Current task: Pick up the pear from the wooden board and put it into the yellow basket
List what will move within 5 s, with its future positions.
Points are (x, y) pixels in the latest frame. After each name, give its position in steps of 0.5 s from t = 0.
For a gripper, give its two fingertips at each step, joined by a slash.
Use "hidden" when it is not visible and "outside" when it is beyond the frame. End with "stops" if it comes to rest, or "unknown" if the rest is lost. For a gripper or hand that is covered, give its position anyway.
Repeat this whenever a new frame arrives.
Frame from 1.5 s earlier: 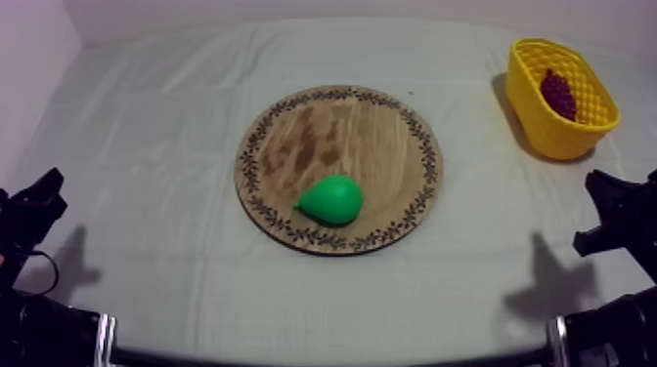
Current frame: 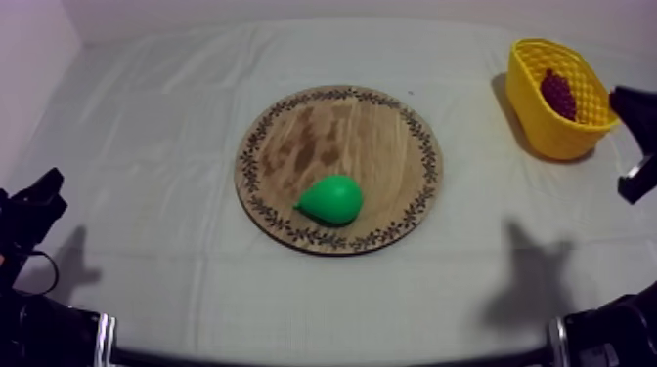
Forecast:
green pear: (332, 200) (332, 200) (332, 200) (332, 200) (332, 200) (332, 200) (332, 200) (332, 200) (332, 200) (332, 192) (375, 40)
robot's right gripper: (619, 102)/(619, 101) (559, 10)/(559, 9) (428, 11)/(429, 10) (353, 70)/(354, 69) (337, 120)/(338, 118) (322, 158)/(351, 94) (333, 172)/(354, 101) (338, 204)/(353, 138) (338, 222)/(350, 162) (339, 209)/(347, 168) (368, 81)/(384, 41)

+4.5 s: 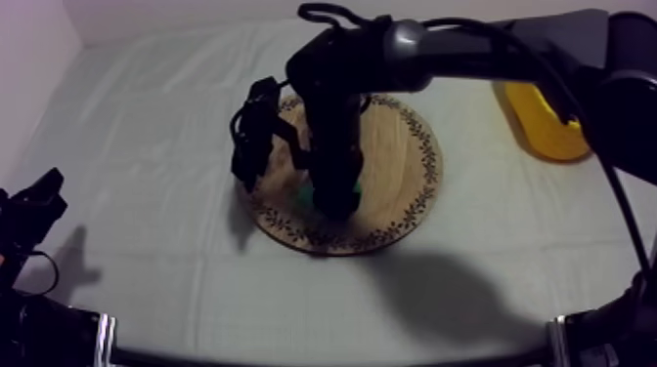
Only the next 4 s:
green pear: (332, 192) (375, 40) hidden (598, 58) (588, 75) (576, 95) (564, 115) stops
robot's right gripper: (339, 209)/(347, 168) (368, 81)/(384, 41) outside (579, 47)/(614, 43) (546, 87)/(592, 78) (563, 68)/(608, 64) (590, 76)/(638, 73) (595, 156)/(638, 143) (600, 180)/(607, 178)

